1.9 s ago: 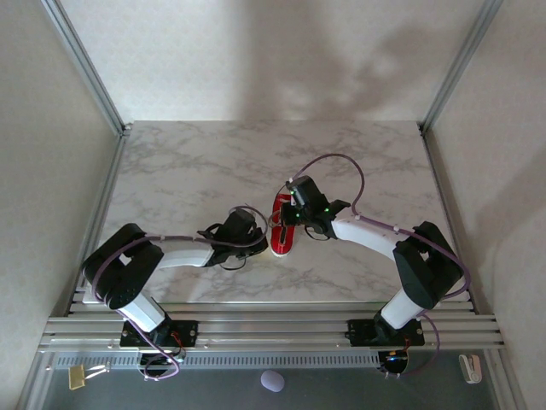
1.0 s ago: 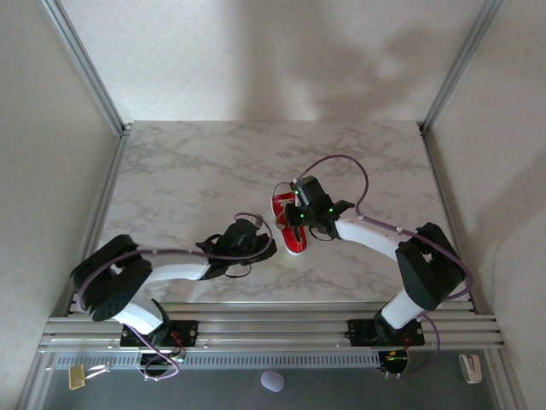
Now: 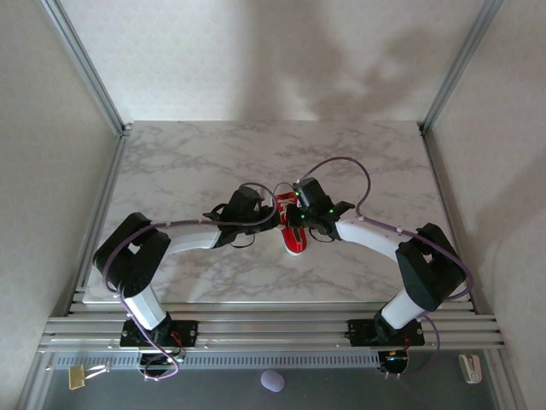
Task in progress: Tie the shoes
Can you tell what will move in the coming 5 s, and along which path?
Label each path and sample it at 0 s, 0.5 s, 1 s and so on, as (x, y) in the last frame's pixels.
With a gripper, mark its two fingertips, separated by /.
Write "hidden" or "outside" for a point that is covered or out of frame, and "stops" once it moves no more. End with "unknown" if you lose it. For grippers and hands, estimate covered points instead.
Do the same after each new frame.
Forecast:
robot's left gripper: (273, 218)/(279, 217) (272, 220)/(279, 217) (279, 218)/(281, 217) (277, 216)/(278, 216) (276, 217)/(276, 217) (271, 225)/(271, 225) (275, 233)/(275, 233) (273, 236)/(278, 233) (264, 233)/(277, 226) (274, 218)/(275, 218) (277, 222)/(278, 222)

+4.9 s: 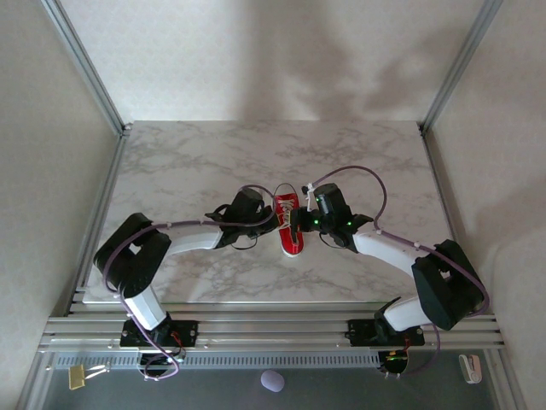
robot's left gripper: (277, 221)/(277, 221) (277, 224)/(279, 223) (244, 229)/(253, 227) (241, 225)/(251, 221) (243, 230)/(254, 225) (242, 229)/(250, 227) (252, 218)/(254, 217) (262, 205)/(262, 205) (260, 206)/(272, 202) (251, 209)/(257, 206) (270, 236)/(270, 236)

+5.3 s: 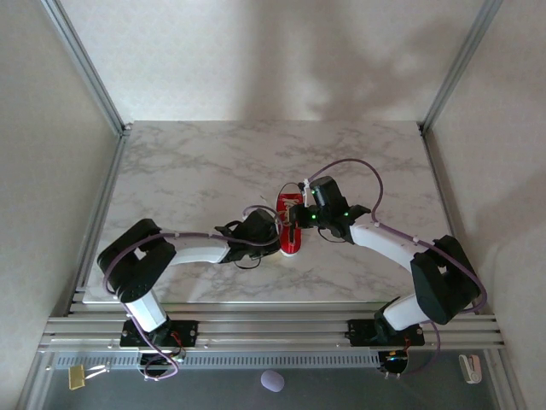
robot's left gripper: (277, 244)/(278, 244) (282, 247)/(282, 247) (271, 216)/(272, 216) (283, 215)/(283, 215) (282, 217)/(282, 217) (281, 219)/(284, 218) (281, 221)/(285, 219) (285, 219)/(287, 219) (286, 217)/(286, 217) (283, 210)/(284, 210) (279, 219)/(279, 219)
robot's right gripper: (290, 215)/(290, 215) (291, 214)/(291, 214) (295, 218)/(295, 218) (296, 217)/(296, 217) (296, 219)/(296, 219) (296, 219)/(296, 219) (296, 220)/(296, 220) (296, 220)/(296, 220) (298, 219)/(298, 219) (304, 218)/(304, 218) (308, 221)/(308, 221)

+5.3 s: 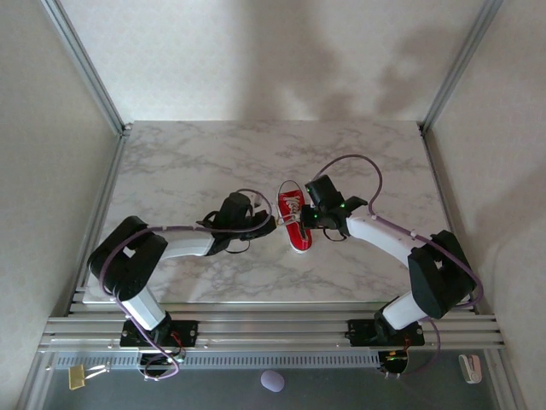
robot's left gripper: (275, 223)/(275, 223) (272, 220)/(272, 220) (269, 218)/(269, 218) (270, 217)/(275, 215) (256, 208)/(272, 206) (268, 229)/(278, 220) (278, 227)/(284, 219) (277, 220)/(281, 214) (280, 217)/(283, 213) (280, 214)/(282, 212) (281, 211)/(281, 211)
robot's right gripper: (307, 217)/(307, 217) (314, 213)/(314, 213) (318, 212)/(318, 212) (305, 211)/(305, 211) (301, 206)/(301, 206) stops

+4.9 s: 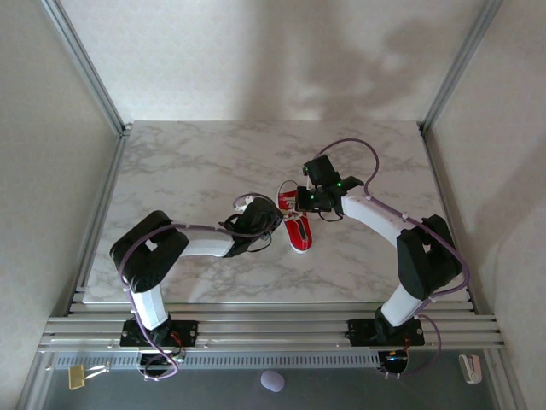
robot's left gripper: (279, 213)/(279, 213) (288, 211)/(288, 211) (281, 215)/(281, 215) (276, 213)/(276, 213) (274, 211)/(274, 211) (281, 210)/(281, 210) (279, 210)/(279, 210) (271, 215)/(271, 215) (270, 216)/(270, 216) (266, 216)/(266, 216) (265, 215)/(265, 215)
robot's right gripper: (300, 203)/(300, 203) (303, 207)/(303, 207) (306, 208)/(306, 208) (313, 207)/(313, 207) (314, 207)/(314, 207) (314, 207)/(314, 207) (314, 209)/(314, 209) (316, 209)/(316, 209) (322, 208)/(322, 208) stops

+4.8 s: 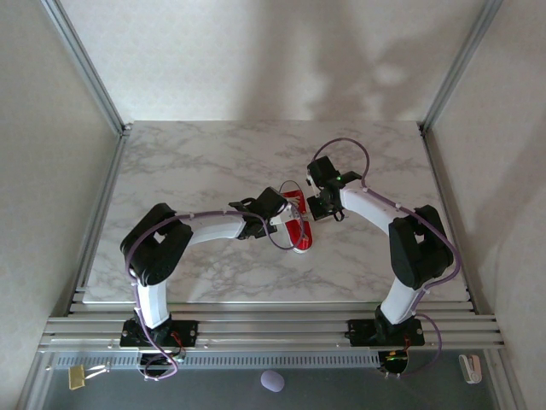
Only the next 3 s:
robot's left gripper: (265, 215)/(265, 215) (268, 218)/(268, 218) (265, 191)/(279, 214) (180, 185)/(213, 189) (147, 200)/(178, 194) (145, 202)/(174, 196) (142, 198)/(171, 191)
robot's right gripper: (323, 209)/(323, 209) (316, 211)/(316, 211) (305, 202)/(320, 199) (345, 195)/(376, 199) (365, 200)/(396, 205) (357, 201)/(386, 203) (355, 196)/(384, 198)

